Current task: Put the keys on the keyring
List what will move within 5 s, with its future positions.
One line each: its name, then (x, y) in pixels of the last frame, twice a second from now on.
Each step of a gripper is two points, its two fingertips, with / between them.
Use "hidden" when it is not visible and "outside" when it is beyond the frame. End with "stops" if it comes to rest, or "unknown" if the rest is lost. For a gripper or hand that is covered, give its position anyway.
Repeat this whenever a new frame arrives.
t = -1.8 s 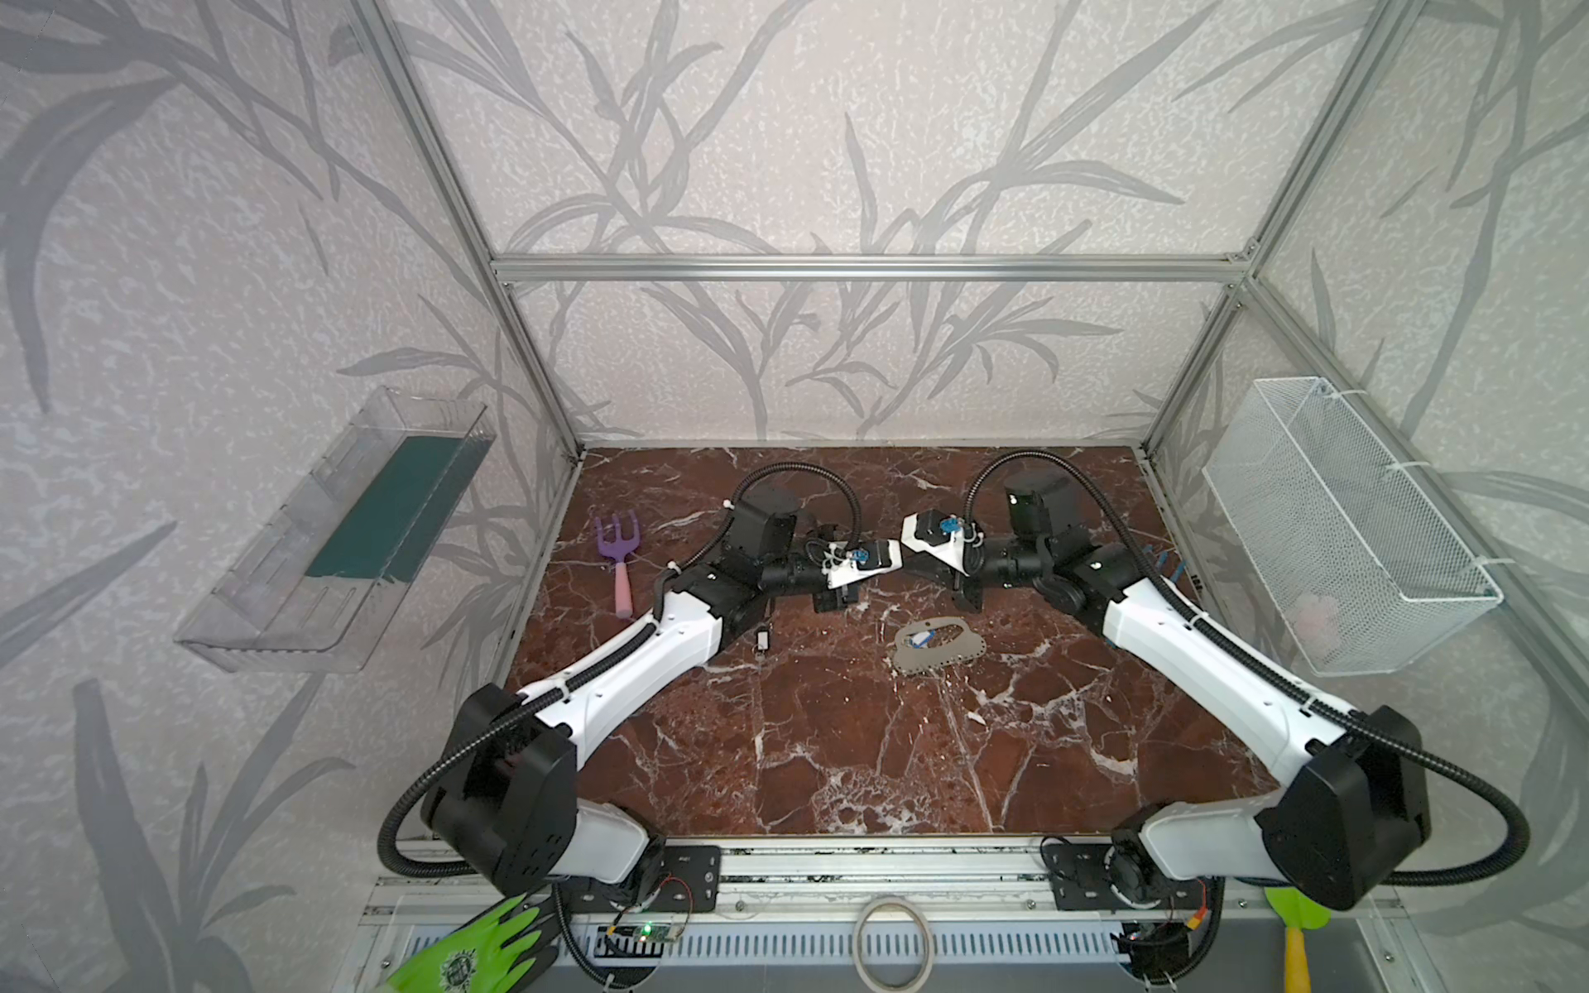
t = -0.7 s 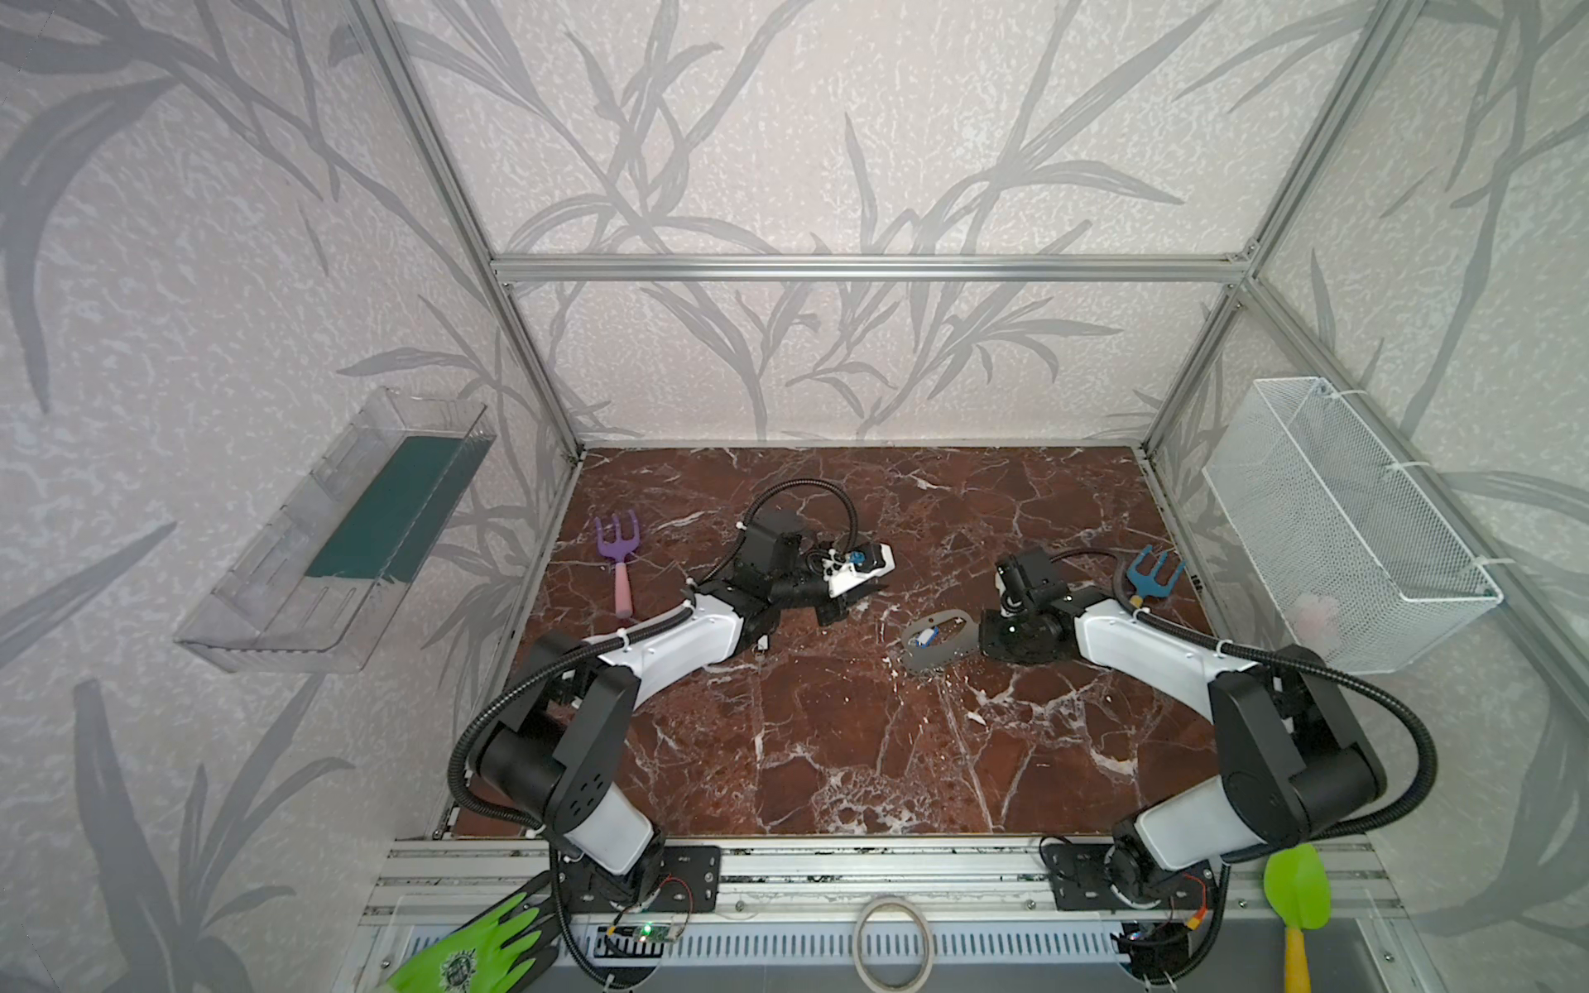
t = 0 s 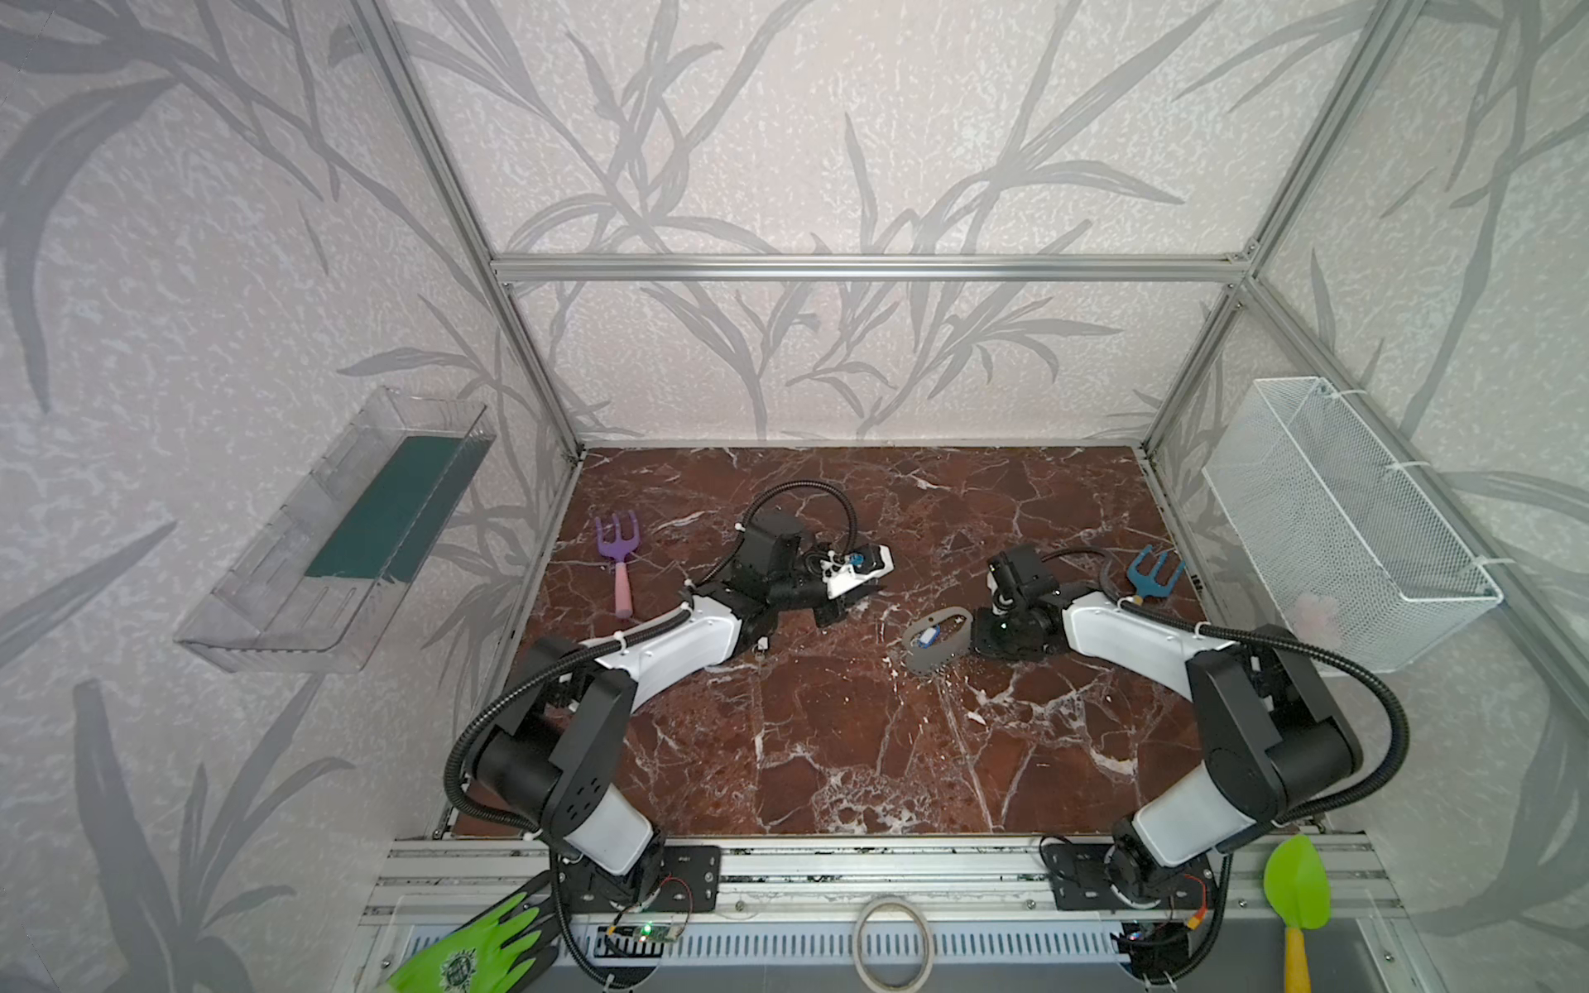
metal keyring plate: (936, 640) (938, 616) (916, 603) (911, 594) (909, 587) stops
left gripper: (884, 588)/(876, 598) (876, 568)/(871, 581) (874, 559)/(871, 571) (890, 569)/(887, 583) (898, 573)/(896, 585) stops
right gripper: (963, 638)/(966, 645) (956, 591)/(958, 598) (931, 576)/(934, 583) (927, 572)/(928, 580) (926, 573)/(926, 580) (928, 575)/(928, 583) (927, 576)/(927, 583) (934, 576)/(934, 583) (924, 583)/(924, 591) (924, 576)/(924, 583) (925, 569)/(925, 580)

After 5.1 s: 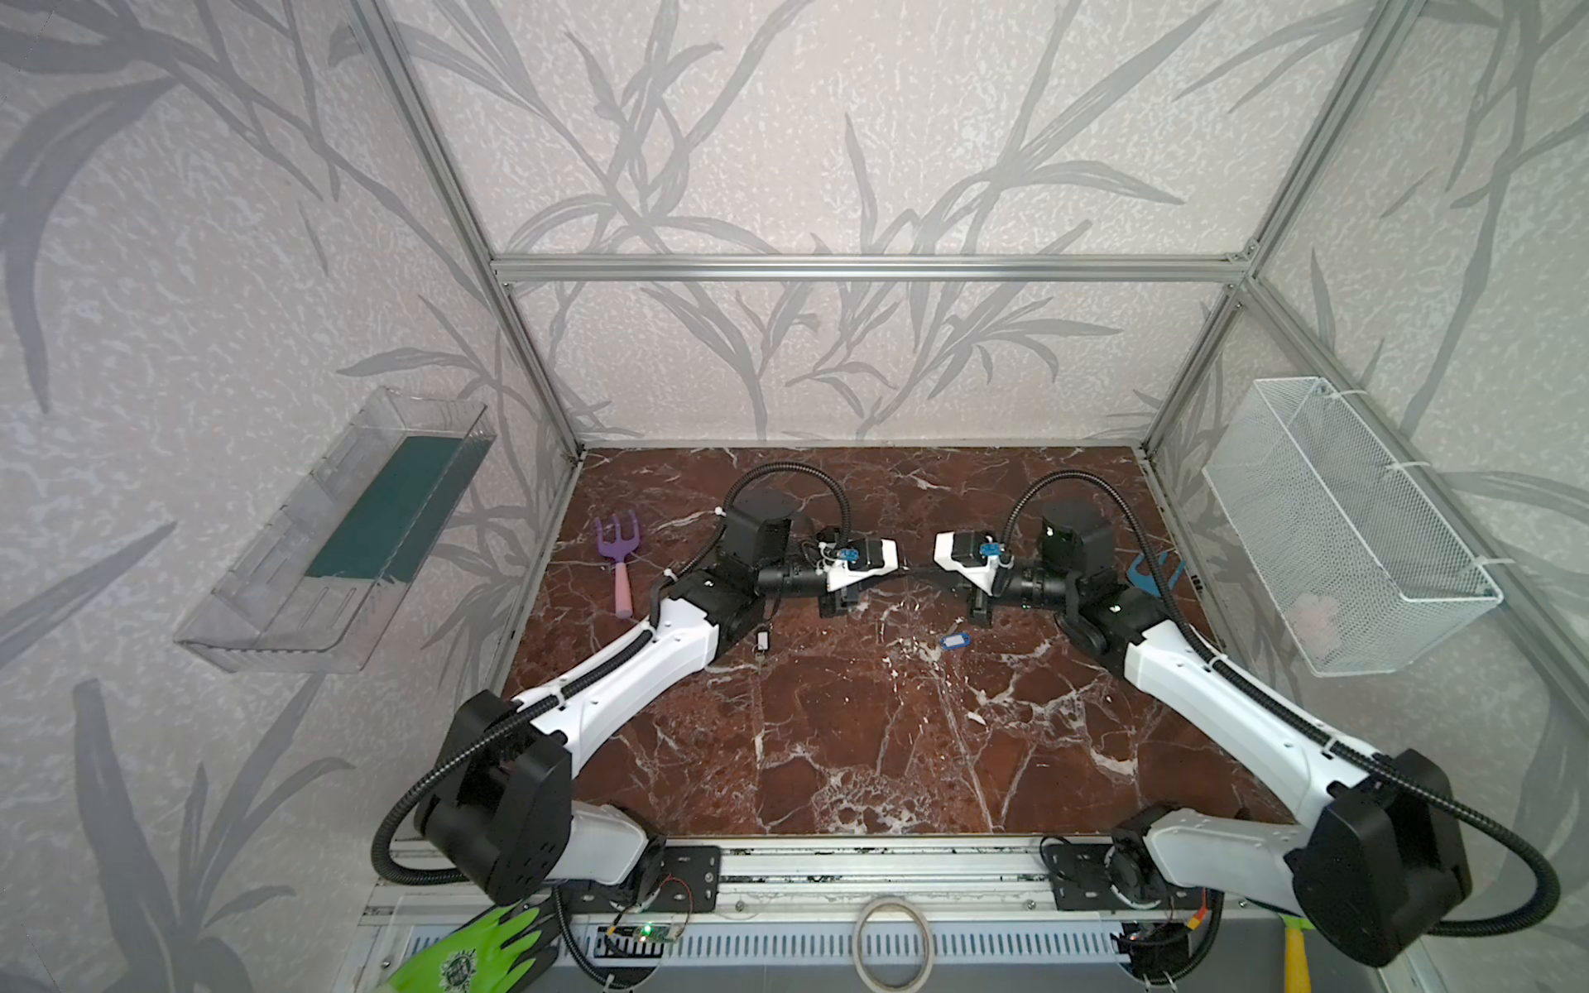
metal keyring plate: (906, 581) (904, 578) (854, 578) stops
key with blue tag: (948, 643) (948, 643) (948, 643) (948, 643) (947, 643) (943, 643) (939, 645) (936, 648) (934, 647) (931, 645) (926, 608)
left gripper: (901, 573)/(901, 581) (899, 571)/(899, 578) (854, 559)/(854, 566) stops
right gripper: (926, 568)/(926, 581) (929, 568)/(929, 583) (963, 568)/(961, 583) (944, 629)/(954, 640) (943, 634)/(955, 641) (938, 636)/(950, 643) (934, 636)/(946, 643) (929, 640)/(938, 648) (929, 642)/(936, 648) (929, 643)/(934, 648) (929, 593)/(931, 598)

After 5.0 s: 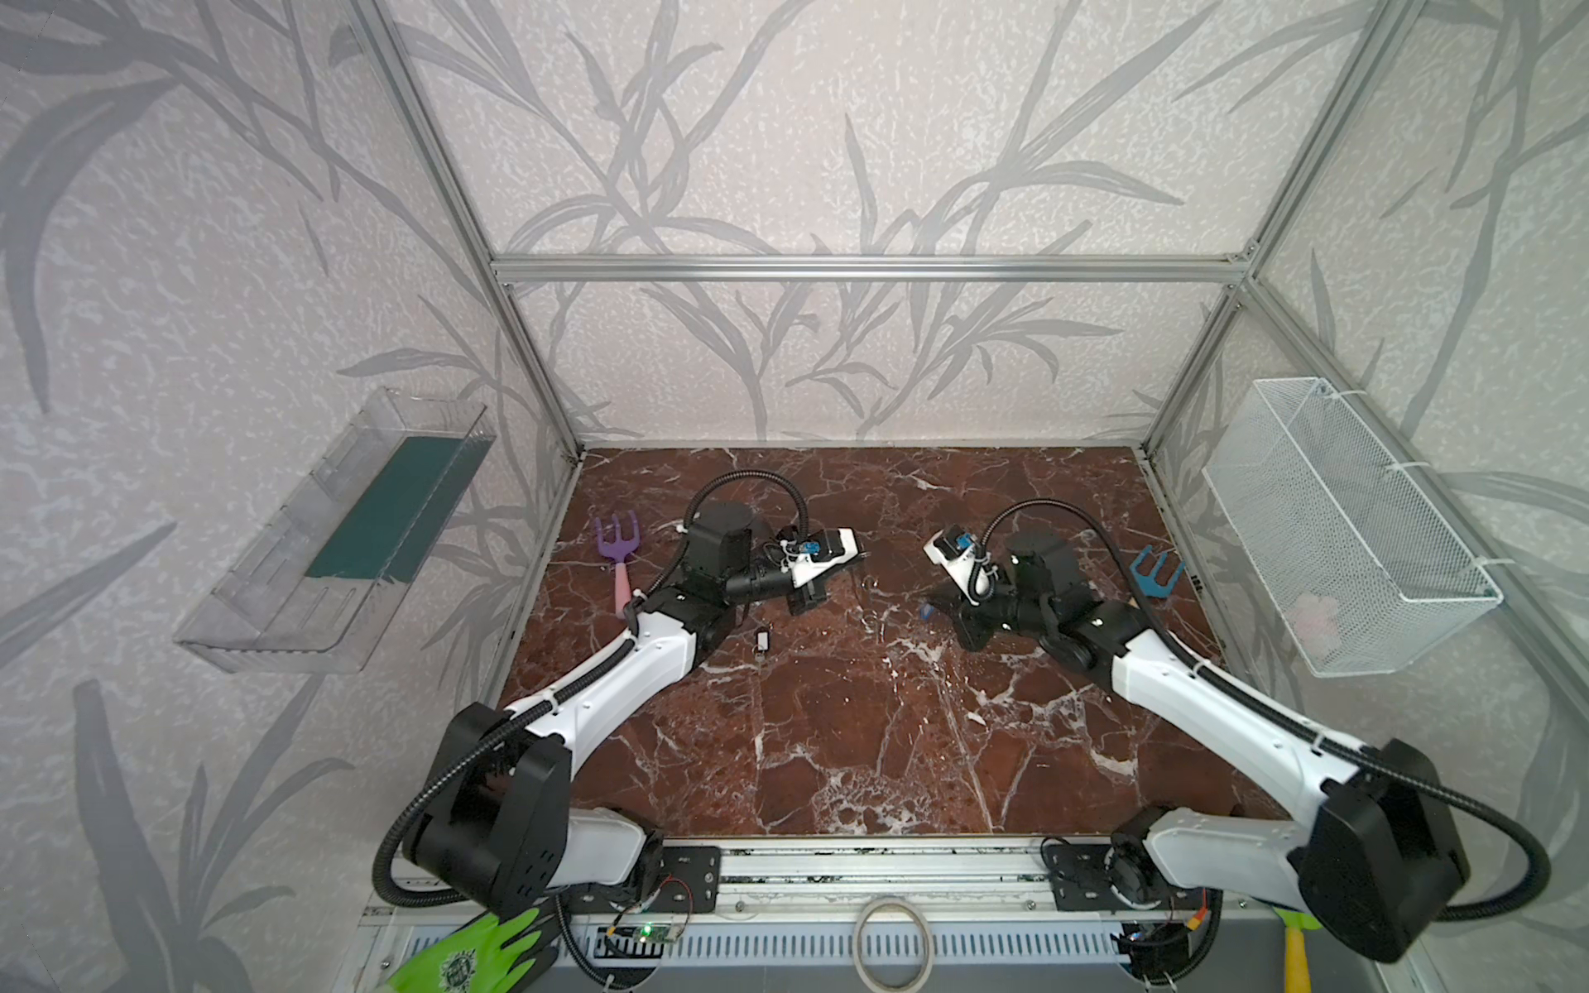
metal keyring plate: (854, 586) (876, 576) (894, 581) (898, 582) stops
key with blue tag: (926, 608) (916, 603) (909, 586) stops
left gripper: (852, 564)/(852, 571) (874, 556)/(874, 564) (891, 564)/(891, 571) stops
right gripper: (929, 593)/(931, 598) (919, 583)/(921, 588) (909, 568)/(909, 576) (907, 563)/(907, 571) (908, 558)/(908, 565) stops

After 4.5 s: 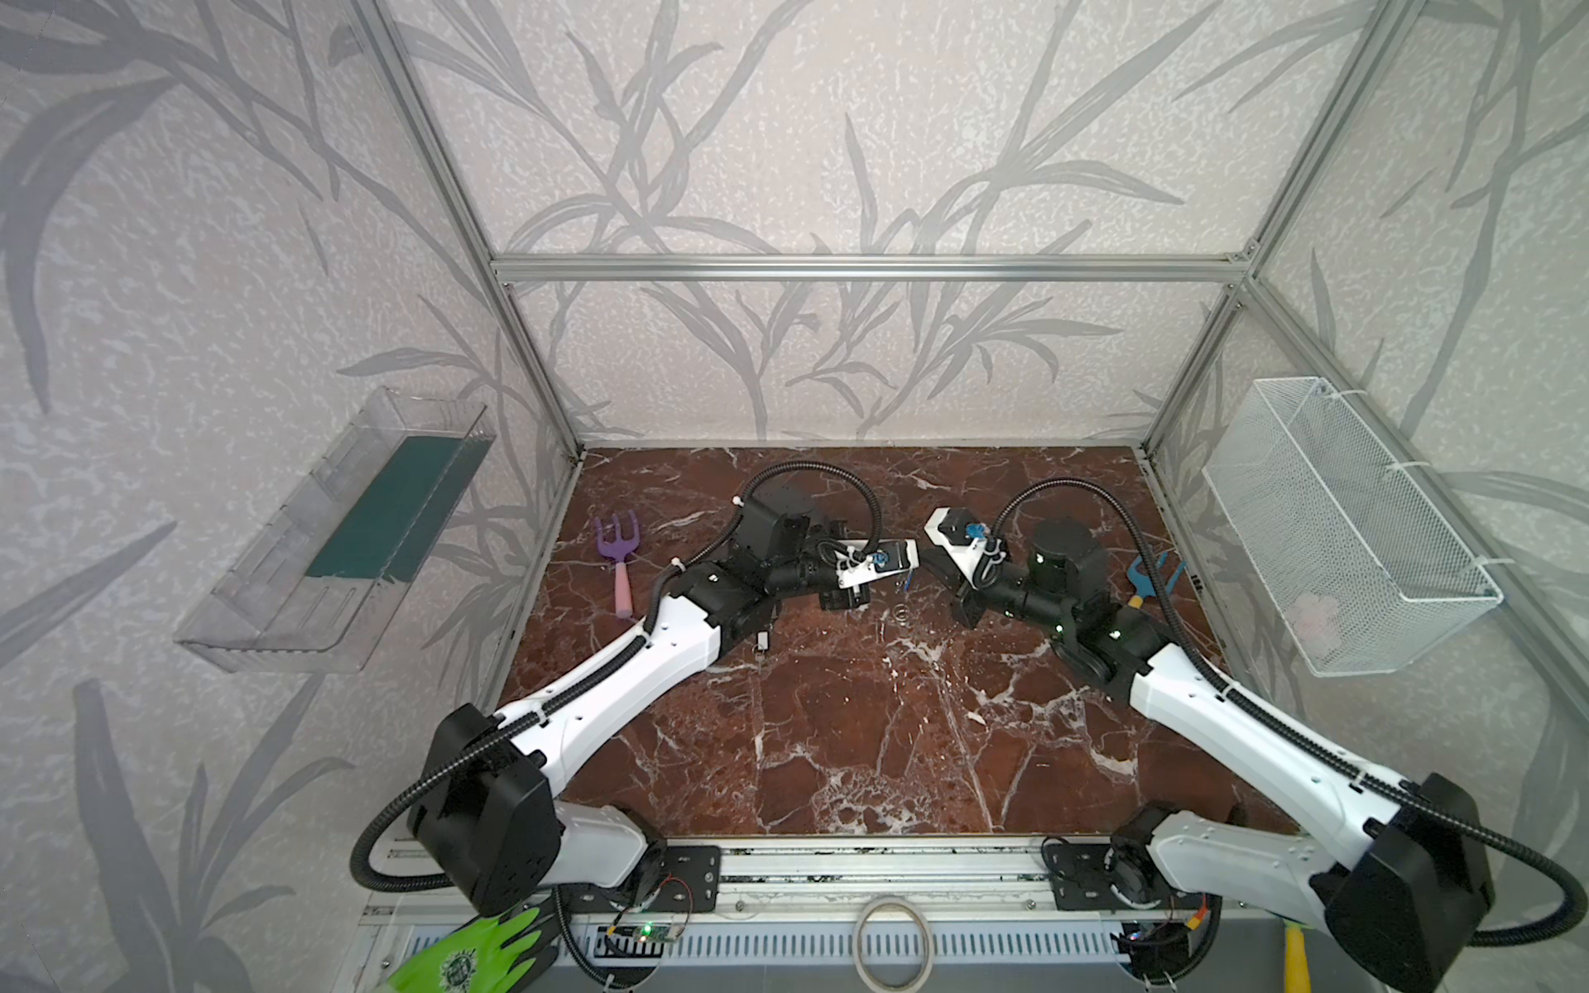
metal keyring plate: (909, 583) (904, 573) (899, 562) (897, 557) (904, 565) (914, 574) (919, 575) (921, 573) (918, 560) (908, 545) (901, 538)
key with blue tag: (906, 578) (911, 576) (916, 573) (921, 570) (922, 575) (924, 579) (924, 581) (926, 583) (929, 566) (929, 550) (927, 544)
left gripper: (904, 573)/(904, 581) (900, 562)/(900, 569) (896, 551)/(896, 558) (894, 544)/(894, 552) (901, 553)/(901, 561) (910, 564)/(910, 572) (914, 565)/(914, 573) (916, 564)/(916, 571) (914, 546)/(914, 554) (907, 530)/(907, 538) (901, 524)/(901, 531)
right gripper: (919, 554)/(919, 564) (916, 550)/(916, 560) (913, 546)/(913, 556) (912, 544)/(912, 554) (913, 549)/(913, 557) (918, 556)/(918, 564) (916, 561)/(916, 568) (916, 561)/(916, 568) (922, 547)/(922, 556) (929, 529)/(929, 538) (929, 522)/(929, 531)

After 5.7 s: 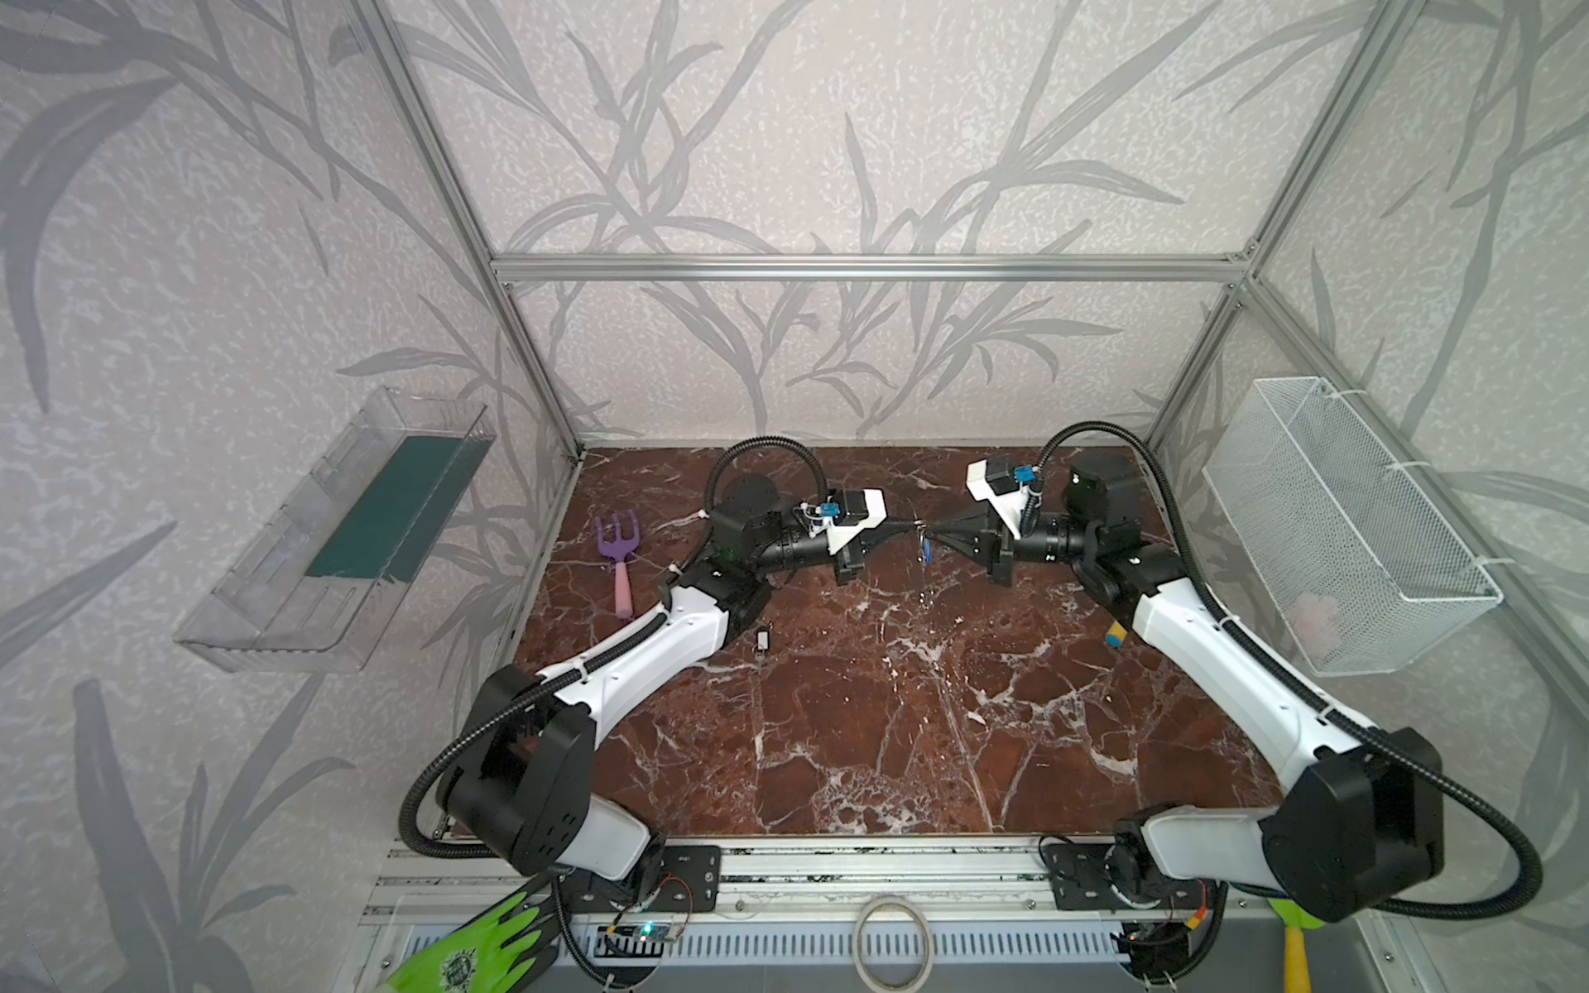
metal keyring plate: (896, 536) (895, 535) (894, 534) (897, 536) (909, 547) (917, 567) (923, 571) (927, 572) (930, 567) (924, 551) (914, 534)
left gripper: (896, 524)/(896, 531) (895, 523)/(895, 530) (894, 521)/(894, 529) (897, 524)/(897, 531) (907, 532)/(907, 539) (912, 557)/(912, 565) (918, 563)/(918, 570) (922, 565)/(922, 572) (927, 559)/(927, 567) (920, 541)/(920, 549) (909, 522)/(909, 529)

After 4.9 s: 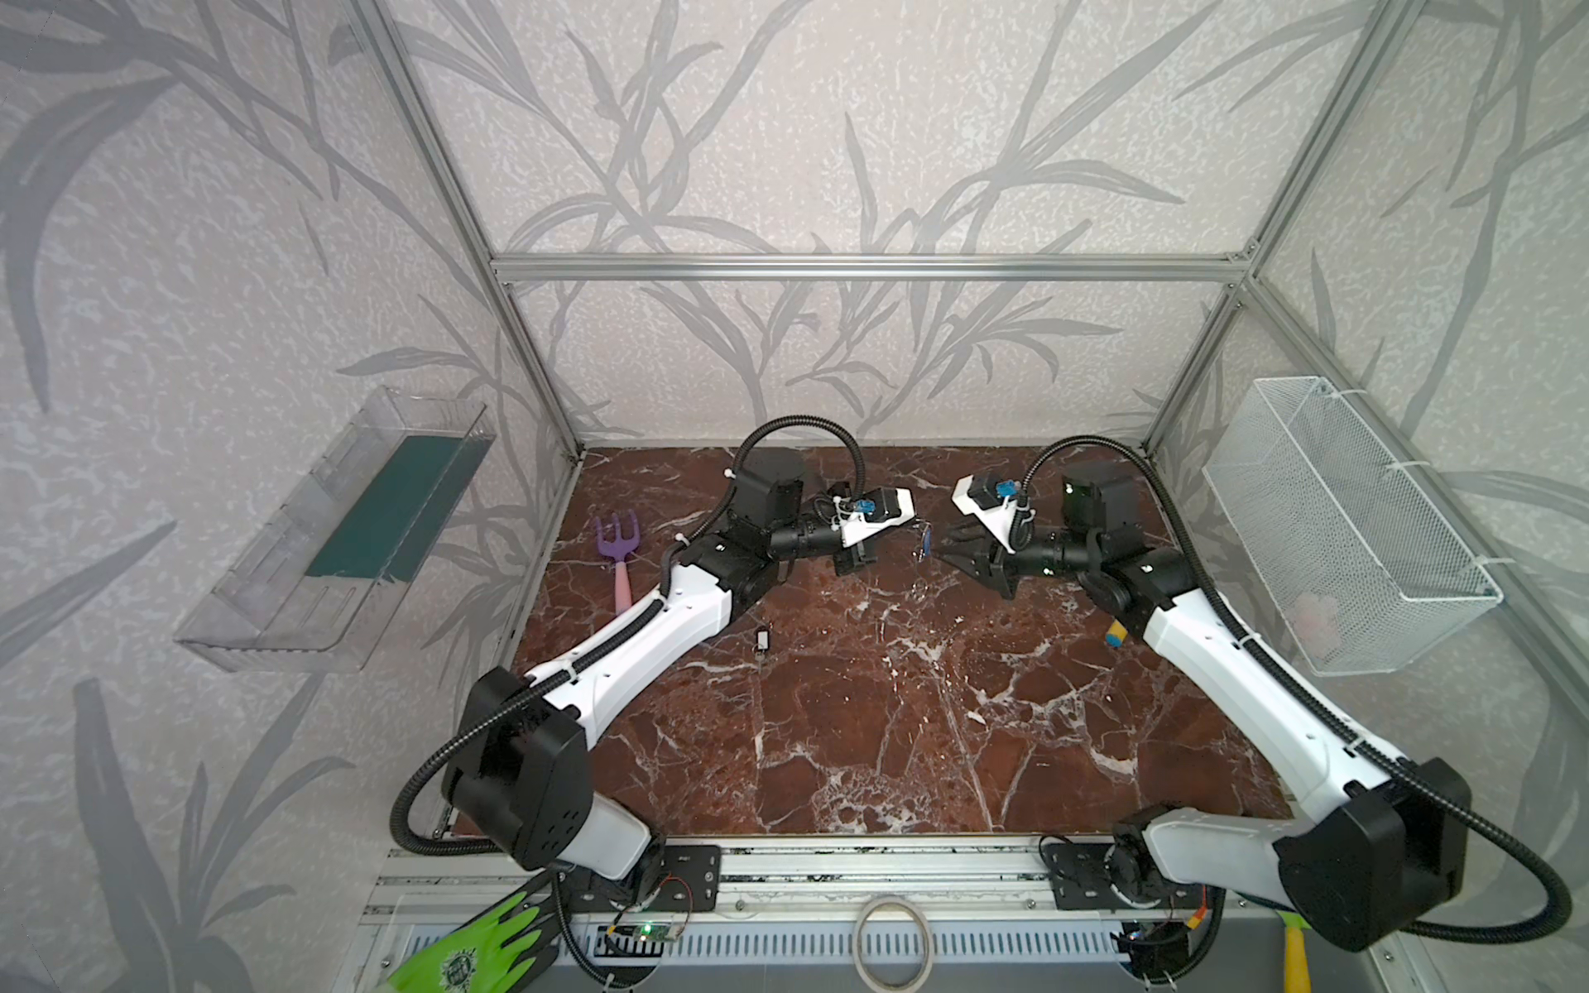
metal keyring plate: (914, 534) (914, 534) (919, 539) (932, 550) (937, 556) (938, 554) (938, 543) (930, 522) (926, 511) stops
key with blue tag: (924, 539) (931, 551) (943, 561) (946, 567) (947, 571) (951, 568) (949, 551) (938, 531) stops
left gripper: (909, 521)/(909, 529) (909, 524)/(909, 531) (915, 528)/(915, 535) (930, 543)/(930, 550) (934, 549)/(934, 556) (936, 546)/(936, 553) (936, 533)/(936, 540) (925, 510)/(925, 517) (921, 498)/(921, 506) stops
right gripper: (938, 539)/(934, 554) (929, 524)/(929, 539) (927, 527)/(927, 536) (934, 535)/(934, 543) (937, 542)/(937, 549) (939, 544)/(938, 552) (941, 546)/(938, 558) (950, 527)/(945, 541) (938, 508)/(935, 523) (932, 500)/(930, 513) (931, 499)/(929, 509)

